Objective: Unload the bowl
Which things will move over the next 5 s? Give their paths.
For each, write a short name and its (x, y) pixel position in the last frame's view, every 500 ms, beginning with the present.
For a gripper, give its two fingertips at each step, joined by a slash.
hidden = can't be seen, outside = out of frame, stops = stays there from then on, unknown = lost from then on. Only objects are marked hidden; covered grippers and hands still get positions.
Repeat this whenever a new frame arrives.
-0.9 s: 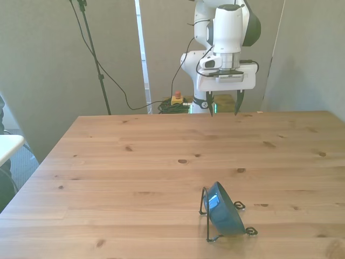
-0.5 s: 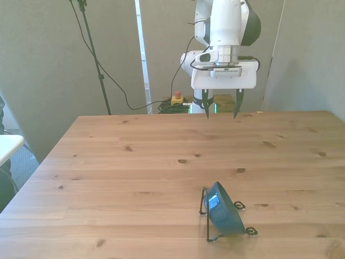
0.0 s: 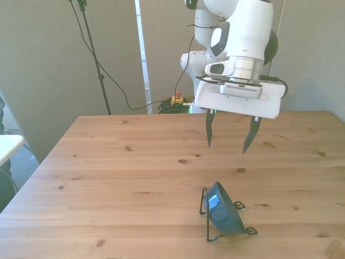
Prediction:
blue bowl: (224, 210) (224, 210) (224, 210) (224, 210) (224, 210) (224, 210) (226, 209) (233, 203) (283, 182) (280, 167) (271, 170)
gripper: (210, 144)/(241, 150) (203, 165)/(236, 177) (203, 180)/(235, 197) (202, 181)/(233, 199) (199, 183)/(229, 203) (207, 187)/(221, 197) (210, 189)/(213, 191) (215, 184)/(215, 184) (268, 172)/(268, 172) (260, 161)/(260, 161) (248, 170)/(248, 170)

